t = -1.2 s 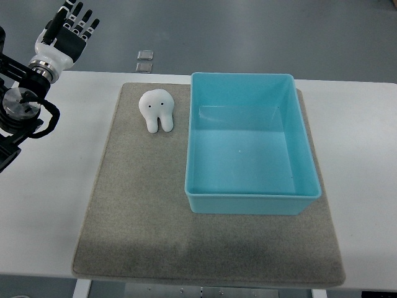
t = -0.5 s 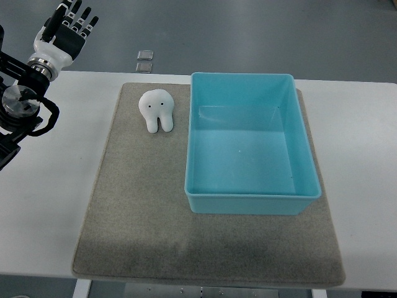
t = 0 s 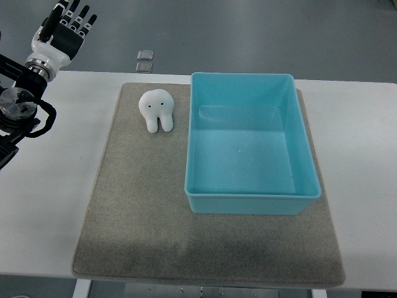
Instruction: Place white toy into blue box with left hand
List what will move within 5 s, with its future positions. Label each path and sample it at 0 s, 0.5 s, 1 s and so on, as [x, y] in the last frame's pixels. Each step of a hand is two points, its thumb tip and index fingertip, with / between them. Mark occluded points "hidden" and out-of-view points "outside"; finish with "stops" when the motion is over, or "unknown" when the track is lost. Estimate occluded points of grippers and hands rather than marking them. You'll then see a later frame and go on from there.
left five-fingered robot hand: [68, 0]/[64, 1] [72, 1]/[65, 0] [80, 5]/[71, 0] [109, 27]/[96, 5] [126, 64]/[121, 27] [136, 98]/[142, 49] [148, 115]/[160, 67] [158, 117]/[171, 73] [156, 117]/[170, 80] [161, 120]/[172, 91] [161, 106]/[167, 91]

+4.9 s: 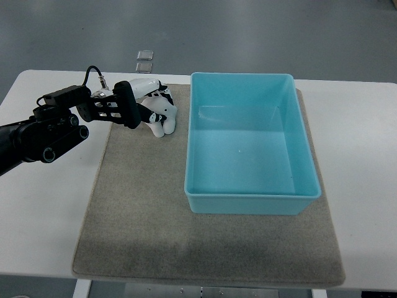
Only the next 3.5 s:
white tooth-shaped plush toy: [159, 114] [168, 72] [225, 92] [256, 141] [261, 141] [260, 145] [258, 149] [256, 152]
left five-fingered robot hand: [166, 118]/[172, 103] [176, 73]/[182, 59] [233, 94]/[242, 79] [257, 139]/[272, 113] [249, 126]/[271, 70] [206, 94]/[217, 49] [153, 56]/[148, 34] [109, 25]/[91, 21]

